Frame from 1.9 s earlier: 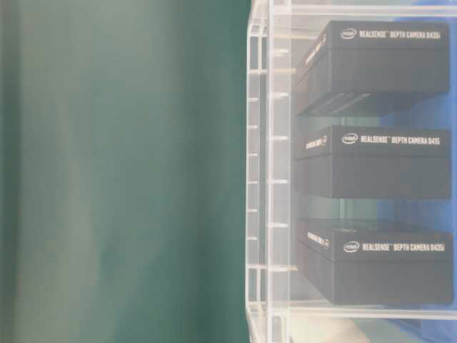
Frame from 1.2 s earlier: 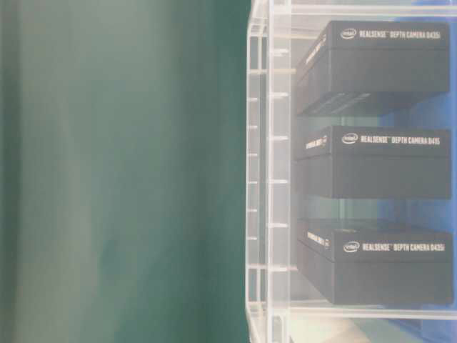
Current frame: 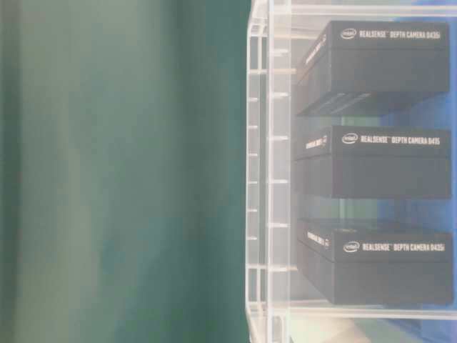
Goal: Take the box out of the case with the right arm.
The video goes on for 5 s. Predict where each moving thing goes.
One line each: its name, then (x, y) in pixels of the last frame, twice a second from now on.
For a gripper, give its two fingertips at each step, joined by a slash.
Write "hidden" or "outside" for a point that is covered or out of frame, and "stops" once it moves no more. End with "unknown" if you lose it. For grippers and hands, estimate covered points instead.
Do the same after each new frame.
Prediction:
robot's right gripper: outside outside outside outside outside outside outside outside outside (191, 29)/outside (191, 158)/(199, 77)

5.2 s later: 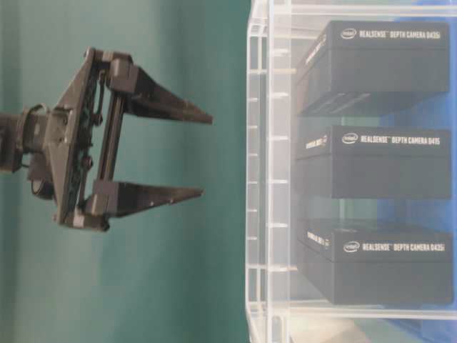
robot's right gripper: (192, 193)/(202, 112) (191, 210)/(203, 128) (194, 216)/(207, 133) (195, 216)/(207, 133) (196, 215)/(207, 133) (196, 215)/(207, 133) (223, 215)/(231, 132) (276, 213)/(280, 132) (314, 210)/(316, 129) (332, 213)/(335, 130) (336, 214)/(340, 131)

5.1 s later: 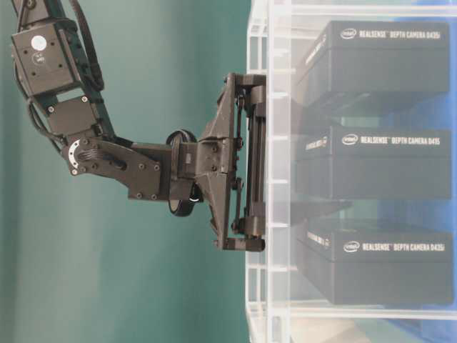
black RealSense D415 box: (373, 163) (374, 161) (314, 161) (174, 154) (156, 158) (156, 158) (156, 158) (156, 158) (156, 158) (144, 149) (132, 140)
robot's right gripper: (337, 212)/(341, 133) (341, 193)/(342, 131) (291, 194)/(291, 133) (156, 190)/(157, 130) (137, 194)/(140, 135) (137, 194)/(140, 134) (137, 194)/(140, 134) (137, 194)/(140, 134) (137, 194)/(140, 134) (138, 188)/(140, 129) (121, 188)/(123, 113)

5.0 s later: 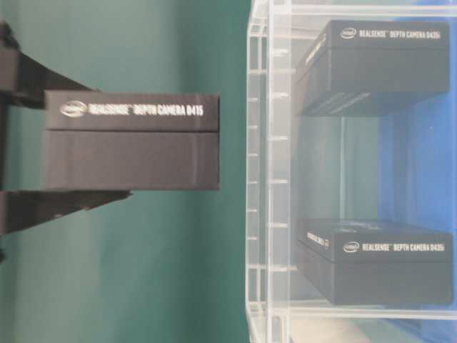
black RealSense D415 box: (132, 140) (119, 97) (157, 78) (271, 95) (386, 111) (435, 123) (438, 129) stops
robot's right gripper: (120, 188)/(122, 112) (66, 165)/(78, 44) (187, 176)/(191, 55) (432, 181)/(441, 59) outside outside (313, 164)/(329, 13) (217, 157)/(240, 14) outside outside outside

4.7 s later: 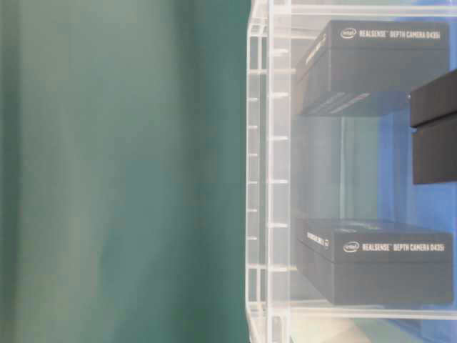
robot's right gripper: outside outside outside outside (193, 145)/(209, 65) (197, 278)/(215, 195) (203, 294)/(222, 210) (201, 296)/(222, 209) (205, 298)/(226, 212) stops

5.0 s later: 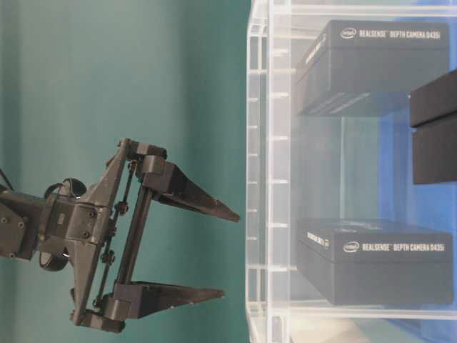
black RealSense D435i box: (375, 262) (375, 262) (375, 262) (375, 262) (375, 262) (375, 262) (375, 262) (375, 262) (359, 263) (279, 262) (184, 255)
robot's right gripper: (207, 299)/(227, 212) (213, 300)/(233, 213) (231, 302)/(248, 215) (265, 297)/(277, 210) (310, 294)/(321, 209) (326, 295)/(340, 211) (328, 299)/(344, 215) (338, 292)/(352, 227) (333, 295)/(347, 230) (261, 292)/(272, 229) (154, 281)/(167, 219)

